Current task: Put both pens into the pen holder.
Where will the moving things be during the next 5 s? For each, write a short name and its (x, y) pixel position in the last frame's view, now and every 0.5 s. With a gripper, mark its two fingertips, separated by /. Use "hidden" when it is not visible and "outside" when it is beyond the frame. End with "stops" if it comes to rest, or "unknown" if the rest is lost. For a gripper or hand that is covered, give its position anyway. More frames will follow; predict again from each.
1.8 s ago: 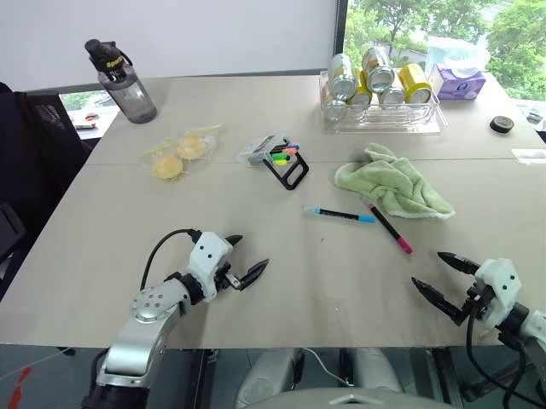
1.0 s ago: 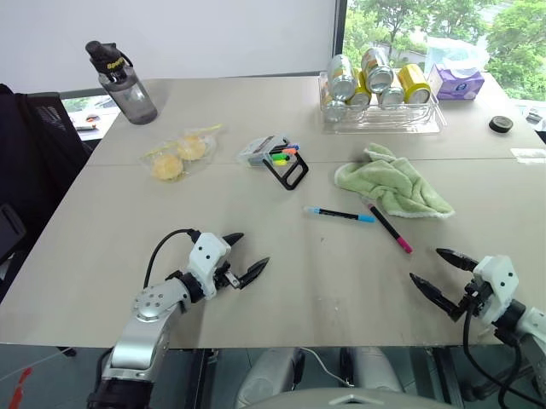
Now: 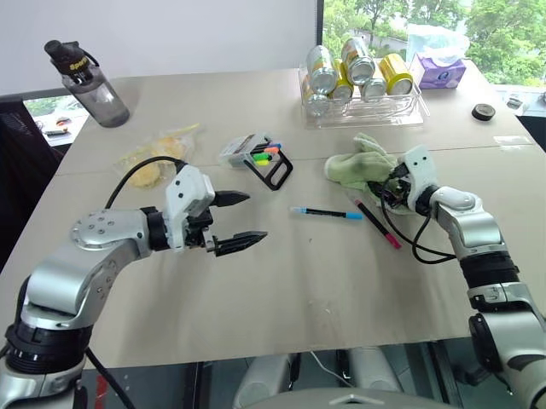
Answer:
green towel: (379, 175) (384, 161) (499, 185) (487, 203) (487, 213) (490, 215) (490, 215) (488, 213) (487, 213) (487, 213) (491, 216)
pink and black pen: (375, 221) (375, 220) (372, 219) (369, 218) (373, 220) (376, 220) (376, 190) (357, 154) (330, 148) (318, 148) (300, 149)
clear pen cap: (352, 198) (352, 197) (350, 196) (347, 195) (352, 196) (355, 197) (358, 163) (340, 118) (311, 110) (299, 110) (288, 118)
left gripper: (250, 197)/(268, 233) (259, 185)/(277, 222) (283, 170)/(299, 210) (283, 170)/(298, 210) (275, 176)/(291, 215) (271, 181)/(286, 221) (281, 170)/(298, 207) (305, 138)/(312, 144) (326, 142)/(332, 136) (324, 152)/(329, 146) (305, 152)/(310, 148)
right gripper: (368, 182)/(382, 175) (388, 170)/(397, 165) (492, 197)/(502, 189) (492, 179)/(491, 170) (423, 203)/(439, 189) (383, 234)/(399, 224) (385, 215)/(392, 209) (366, 185)/(374, 179) (342, 186)/(350, 178) (330, 191)/(339, 182) (381, 202)/(396, 191)

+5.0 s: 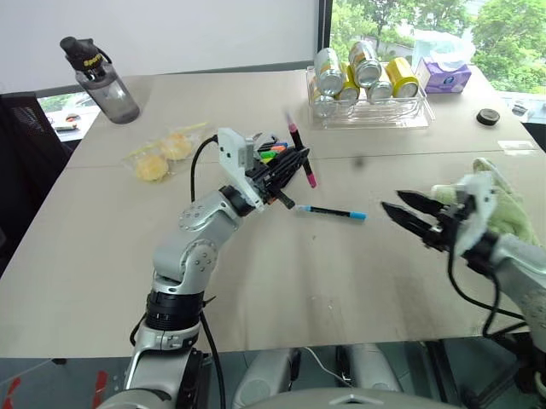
green towel: (491, 216) (490, 215) (490, 215) (490, 215) (490, 215) (490, 215) (490, 215) (486, 213) (480, 210) (475, 208) (475, 208)
pink and black pen: (300, 149) (305, 130) (297, 130) (294, 134) (289, 142) (299, 151) (324, 158) (335, 159) (336, 155) (337, 153) (311, 137)
clear pen cap: (288, 118) (333, 130) (322, 137) (316, 137) (310, 141) (316, 161) (339, 172) (350, 175) (351, 172) (352, 169) (334, 164)
left gripper: (305, 152)/(310, 148) (316, 124)/(321, 130) (298, 121)/(300, 130) (295, 128)/(298, 136) (291, 136)/(294, 144) (285, 136)/(290, 153) (282, 133)/(289, 155) (270, 143)/(282, 168) (251, 161)/(271, 189) (237, 180)/(264, 209) (265, 161)/(283, 174)
right gripper: (381, 202)/(396, 191) (414, 193)/(430, 181) (408, 180)/(423, 163) (405, 179)/(419, 162) (403, 179)/(417, 162) (402, 179)/(417, 162) (402, 178)/(417, 161) (385, 176)/(402, 159) (358, 172)/(377, 157) (339, 170)/(353, 159) (321, 162)/(333, 153)

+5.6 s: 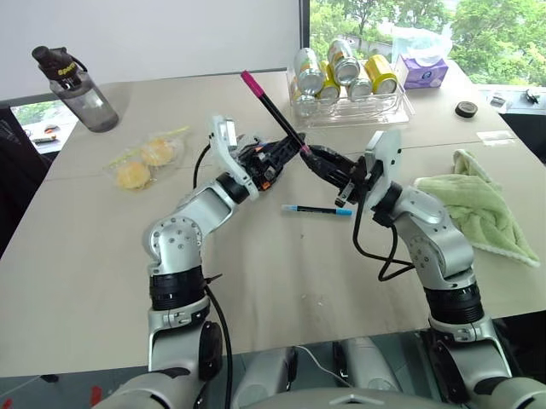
green towel: (474, 207) (474, 207) (474, 207) (474, 207) (477, 208) (481, 210) (484, 212) (486, 213) (487, 214) stops
pink and black pen: (280, 119) (300, 100) (287, 116) (279, 134) (279, 131) (280, 123) (280, 128) (272, 143) (264, 158) (270, 167) (262, 163)
clear pen cap: (311, 158) (325, 141) (315, 153) (309, 169) (345, 210) (392, 259) (404, 269) (405, 268) (407, 268) stops
left gripper: (299, 138)/(305, 133) (295, 138)/(300, 134) (293, 134)/(298, 127) (295, 137)/(300, 130) (291, 128)/(298, 127) (286, 117)/(294, 122) (289, 125)/(296, 128) (285, 143)/(291, 142) (281, 160)/(286, 155) (285, 165)/(289, 160) (276, 162)/(281, 157)
right gripper: (300, 153)/(308, 146) (315, 135)/(323, 129) (305, 149)/(313, 143) (299, 167)/(307, 159) (325, 166)/(337, 152) (358, 162)/(376, 140) (375, 184)/(392, 161) (393, 222)/(409, 198) (410, 259)/(426, 235) (395, 269)/(412, 247) (404, 269)/(409, 262)

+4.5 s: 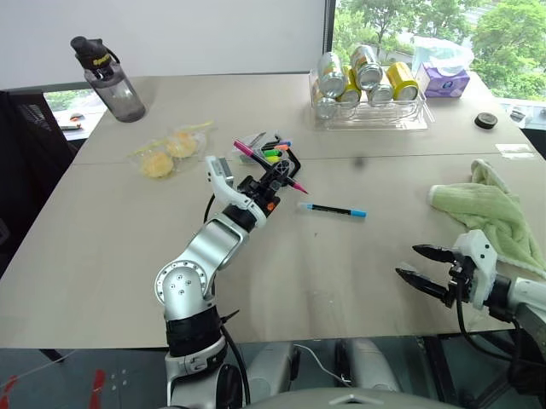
pink and black pen: (270, 167) (262, 163) (278, 158) (285, 157) stops
clear pen cap: (409, 269) (411, 268) (354, 202) (337, 186) (336, 186) (337, 185) (338, 187) (337, 186) (335, 183) (333, 182) (333, 187)
left gripper: (285, 165)/(289, 160) (276, 162)/(281, 157) (291, 154)/(296, 147) (298, 153)/(304, 146) stops
right gripper: (395, 269)/(412, 247) (404, 269)/(409, 262) (346, 204)/(352, 195) (331, 191)/(337, 182) (330, 190)/(336, 181) (331, 190)/(337, 181) (332, 192)/(338, 183) (332, 192)/(338, 183) (329, 189)/(334, 179) (326, 187)/(332, 178) (328, 191)/(333, 182)

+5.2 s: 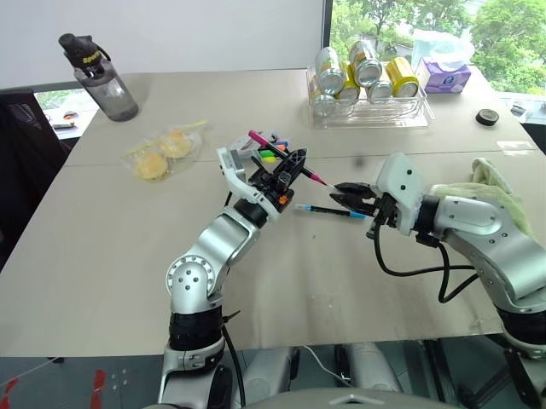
pink and black pen: (287, 158) (286, 157) (285, 154) (288, 155) (284, 155) (283, 157) (278, 156) (267, 152) (267, 154) (266, 150) (264, 147)
clear pen cap: (334, 190) (333, 189) (330, 180) (324, 179) (319, 179) (316, 182) (311, 180) (304, 177) (305, 179) (305, 173) (305, 168)
left gripper: (301, 156)/(306, 149) (301, 155)/(306, 148) (300, 153)/(305, 145) (300, 153)/(305, 147) (297, 154)/(302, 146) (296, 156)/(301, 149) (290, 154)/(295, 147) (281, 150)/(286, 141) (282, 151)/(287, 143) (277, 146)/(282, 136) (273, 140)/(277, 130)
right gripper: (329, 194)/(334, 186) (328, 194)/(333, 185) (325, 185)/(330, 176) (318, 183)/(324, 174) (314, 184)/(320, 175) (311, 187)/(318, 178) (307, 184)/(314, 176) (299, 181)/(306, 173) (300, 182)/(306, 173) (298, 175)/(303, 164) (296, 168)/(301, 155)

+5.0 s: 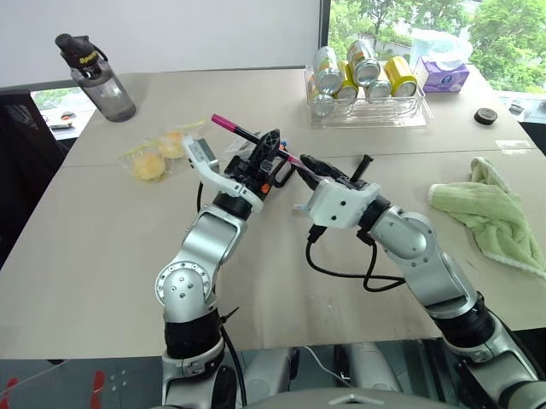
pink and black pen: (264, 147) (261, 144) (260, 142) (259, 142) (272, 146) (281, 140) (295, 148) (297, 148) (295, 148) (289, 147) (289, 153)
clear pen cap: (305, 168) (303, 164) (302, 161) (300, 161) (308, 170) hidden hidden hidden (267, 145) stops
left gripper: (273, 140)/(277, 130) (272, 137)/(276, 127) (271, 136)/(275, 126) (271, 138)/(275, 128) (284, 145)/(289, 138) (294, 142)/(301, 142) (302, 145)/(308, 151) (301, 138)/(306, 146) (298, 134)/(301, 143) (288, 128)/(294, 143) (274, 111)/(292, 148)
right gripper: (296, 168)/(301, 155) (293, 164)/(298, 152) (290, 162)/(296, 150) (286, 162)/(296, 144) (295, 173)/(321, 130) (356, 202)/(385, 168) (392, 198)/(420, 169) (396, 191)/(418, 161) (399, 188)/(416, 156) stops

